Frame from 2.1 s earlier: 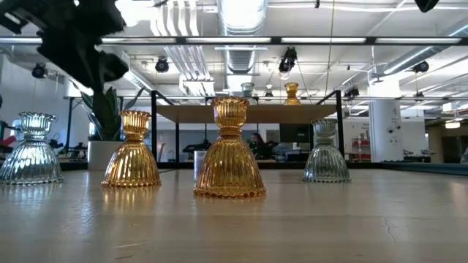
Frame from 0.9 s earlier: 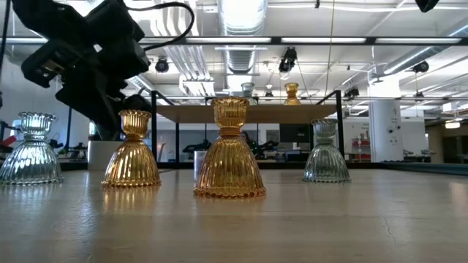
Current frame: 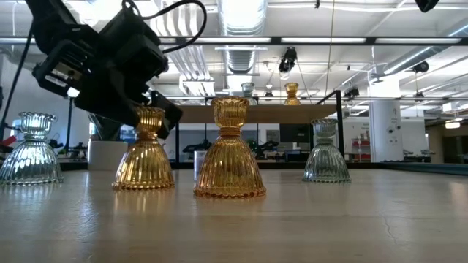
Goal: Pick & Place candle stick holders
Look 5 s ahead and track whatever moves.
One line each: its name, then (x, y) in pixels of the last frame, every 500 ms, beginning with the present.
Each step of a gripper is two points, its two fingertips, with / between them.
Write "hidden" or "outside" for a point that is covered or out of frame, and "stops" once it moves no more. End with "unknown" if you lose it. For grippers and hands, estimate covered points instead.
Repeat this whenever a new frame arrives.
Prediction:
amber glass candlestick holder: (145, 148) (141, 130) (171, 58) (187, 70) (203, 83) (203, 95) stops
robot's left gripper: (171, 140)/(144, 130) (166, 139)/(149, 132) (196, 52)/(190, 41) (208, 47)/(213, 44) (207, 77)/(213, 76) (204, 90)/(211, 90) (205, 95)/(212, 94) (206, 95)/(213, 94) stops

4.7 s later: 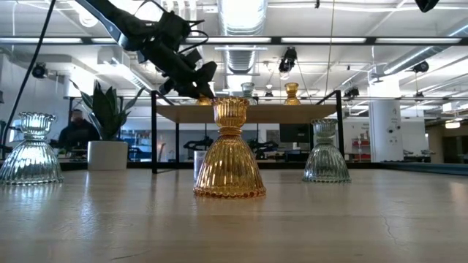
robot's left gripper: (207, 94)/(214, 93) (204, 94)/(215, 93) (202, 77)/(214, 75) (197, 33)/(207, 26) outside outside (154, 8)/outside (154, 24)/outside (158, 36)/(143, 7) (172, 34)/(161, 4) (175, 47)/(169, 18)

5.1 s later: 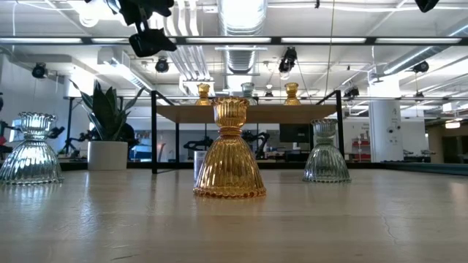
robot's left gripper: (176, 50)/(170, 19) (179, 68)/(178, 42) (190, 86)/(190, 61) (195, 87)/(186, 72) (194, 90)/(186, 83) (183, 105)/(171, 101) (200, 117)/(177, 117) (210, 150)/(181, 155) (223, 158)/(195, 166) (226, 167)/(198, 177) (227, 172)/(199, 182)

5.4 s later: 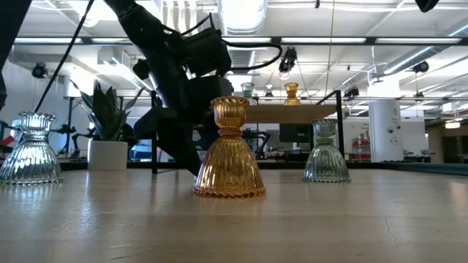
small pale purple glass candle holder: (206, 167) (216, 126) (226, 86) (230, 64) (226, 73) (219, 96) (216, 99) (195, 88) (197, 88) stops
robot's left gripper: (226, 173)/(203, 182) (225, 170)/(209, 177) (231, 106)/(221, 108) (234, 66)/(240, 61) (224, 80)/(232, 78) (217, 99)/(226, 100) (213, 102)/(223, 102) (192, 92)/(202, 92) (175, 98)/(186, 98) (177, 98)/(188, 98) (202, 94)/(211, 92)

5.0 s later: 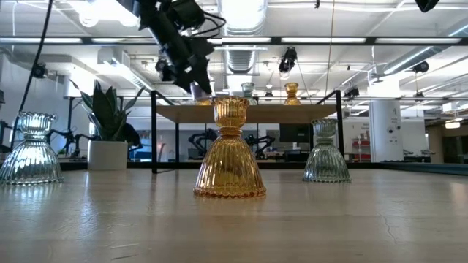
small pale purple glass candle holder: (200, 90) (212, 98) (218, 102) stops
robot's left gripper: (202, 94)/(211, 92) (214, 101)/(221, 101) (218, 106)/(224, 106) (218, 106)/(226, 106) (219, 101)/(229, 100) (213, 71)/(222, 67) (196, 22)/(189, 12) (122, 40)/(85, 22) (37, 66)/outside outside outside

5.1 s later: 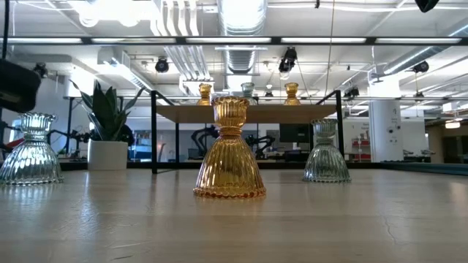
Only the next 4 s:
small pale purple glass candle holder: (219, 103) (219, 103) (219, 103) (219, 103) (219, 103) (219, 103) (219, 103) (218, 103) (208, 103)
small clear glass candle holder: hidden hidden hidden hidden hidden (261, 58) (252, 80) (249, 86) hidden
robot's left gripper: outside outside outside (43, 137)/outside (215, 75)/(199, 77) (265, 69)/(269, 65) (250, 90)/(257, 86) (248, 98)/(256, 94) (245, 108)/(254, 107)

